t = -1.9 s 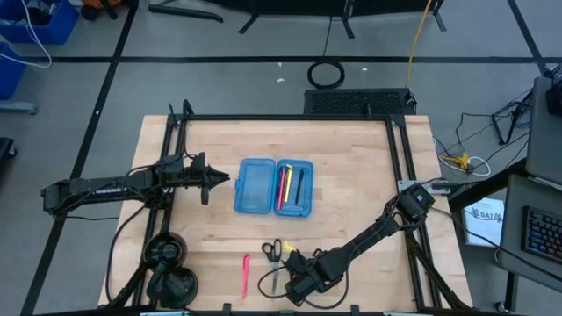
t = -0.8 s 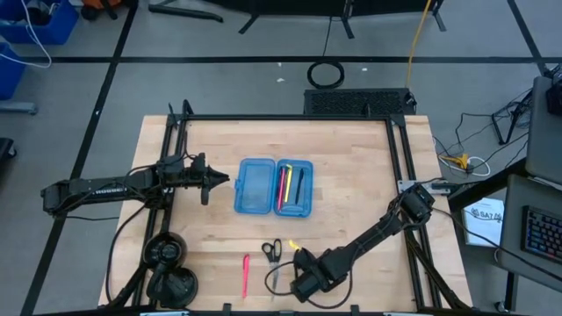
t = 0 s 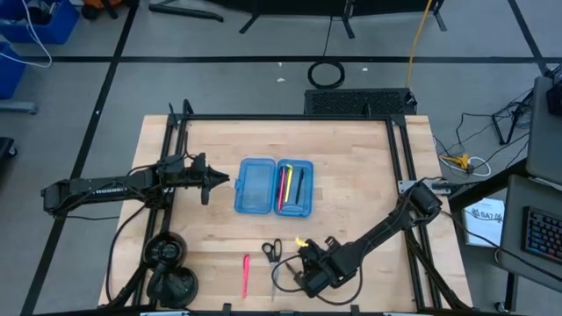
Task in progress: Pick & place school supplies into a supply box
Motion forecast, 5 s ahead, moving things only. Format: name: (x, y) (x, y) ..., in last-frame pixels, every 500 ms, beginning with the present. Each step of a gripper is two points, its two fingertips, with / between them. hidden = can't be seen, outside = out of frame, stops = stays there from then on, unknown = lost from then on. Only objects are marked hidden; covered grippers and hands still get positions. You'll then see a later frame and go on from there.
dark pen: hidden hidden hidden hidden hidden (292, 276) (297, 256) (300, 231) (297, 208) (293, 185) (296, 183)
robot's right gripper: (307, 263)/(307, 263) (284, 278)/(284, 278) (312, 284)/(312, 284) (301, 285)/(308, 276) (318, 280)/(325, 272) (323, 275)/(324, 273) (311, 260)/(312, 259) (301, 231)/(302, 229) (277, 193)/(278, 192) (287, 185)/(288, 185) (293, 185)/(294, 185)

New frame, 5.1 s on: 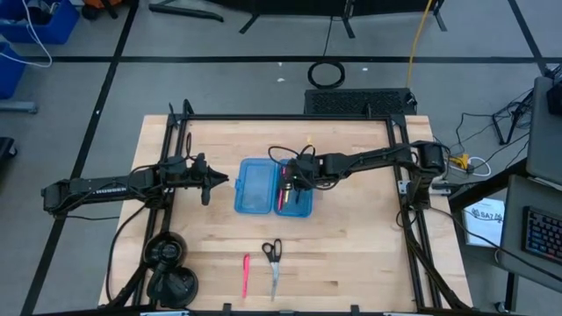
robot's left gripper: (229, 176)/(229, 179) (229, 176)/(229, 178) (229, 176)/(229, 179) (228, 178)/(229, 180) (229, 181)/(229, 183) (235, 172)/(236, 174) (263, 201)/(263, 202) (265, 240)/(265, 240) (256, 266)/(257, 266) (244, 285)/(245, 285) (241, 283)/(250, 286)
robot's right gripper: (293, 184)/(295, 184) (292, 189)/(293, 189) (287, 186)/(293, 186) (279, 179)/(283, 175) (310, 189)/(310, 188) (328, 183)/(328, 183) (331, 186)/(331, 186) (331, 191)/(331, 191) stops

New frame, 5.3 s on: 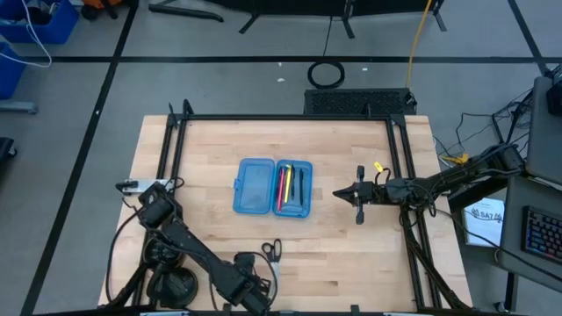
pink pen: hidden hidden hidden (263, 256) (278, 209) (285, 183) stops
robot's left gripper: (238, 279)/(249, 282) (242, 279)/(248, 281) (245, 277)/(247, 278) (258, 264)/(259, 265) (279, 213)/(280, 213) (288, 185)/(289, 185) (287, 183)/(288, 183) (284, 186)/(285, 186) (283, 187)/(287, 188) (284, 182)/(288, 184) (265, 168)/(266, 169)

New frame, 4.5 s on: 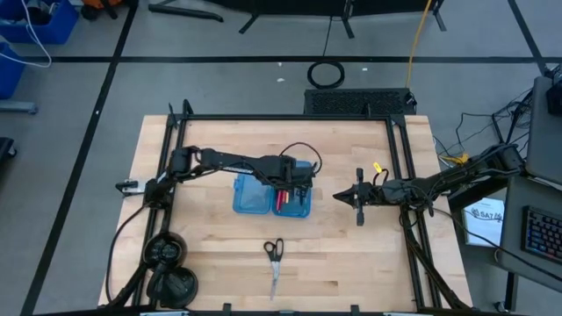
robot's left gripper: (284, 182)/(288, 184) (265, 168)/(266, 169) (243, 153)/(243, 153) (255, 170)/(255, 170) (241, 177)/(241, 178) (239, 185)/(239, 186) (236, 189)/(236, 190) stops
robot's right gripper: (333, 195)/(333, 195) (333, 202)/(333, 202) (333, 202)/(333, 202) (332, 199)/(332, 199) (332, 197)/(332, 197) (338, 168)/(338, 168) (296, 190)/(296, 190) (267, 208)/(267, 208) (260, 230)/(260, 230) (264, 244)/(270, 241) (268, 250)/(276, 246)

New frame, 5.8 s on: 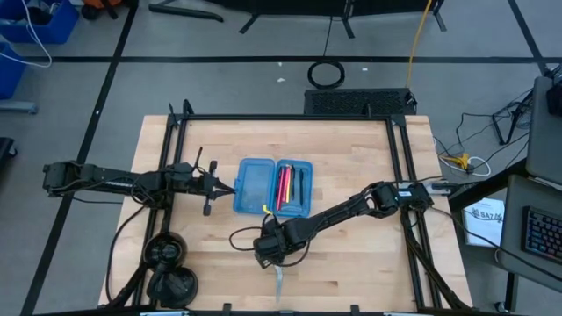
black-handled scissors: (278, 265) (296, 241) (300, 237) (293, 232) (284, 218) (289, 177) (295, 181) (297, 181) stops
robot's right gripper: (279, 249)/(286, 244) (296, 235)/(301, 228) (296, 242)/(298, 239) (284, 234)/(284, 234) (277, 206)/(278, 205) (283, 163)/(284, 163) (291, 168)/(291, 168) (298, 167)/(298, 167) (299, 172)/(300, 172) (296, 172)/(299, 171) (293, 168)/(299, 166)

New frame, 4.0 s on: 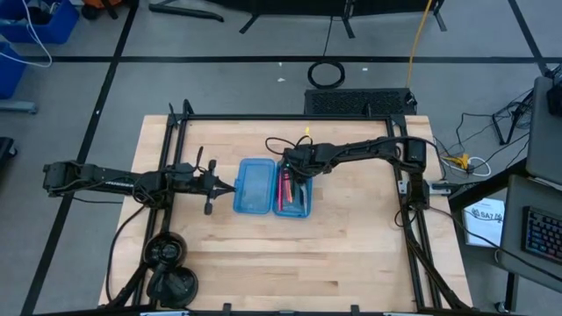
robot's left gripper: (236, 189)/(236, 190) (236, 189)/(236, 191) (236, 189)/(236, 191) (235, 190)/(235, 191) (240, 178)/(240, 178) (228, 183)/(228, 183) (229, 187)/(229, 187) (225, 188)/(225, 188) (218, 190)/(218, 190) stops
robot's right gripper: (299, 172)/(300, 172) (296, 172)/(299, 171) (293, 168)/(299, 166) (286, 172)/(287, 168) (285, 181)/(285, 181) (325, 181)/(325, 181) (340, 185)/(340, 185) (345, 183)/(345, 183) (349, 193)/(349, 193) (359, 180)/(359, 180) (355, 182)/(355, 182)

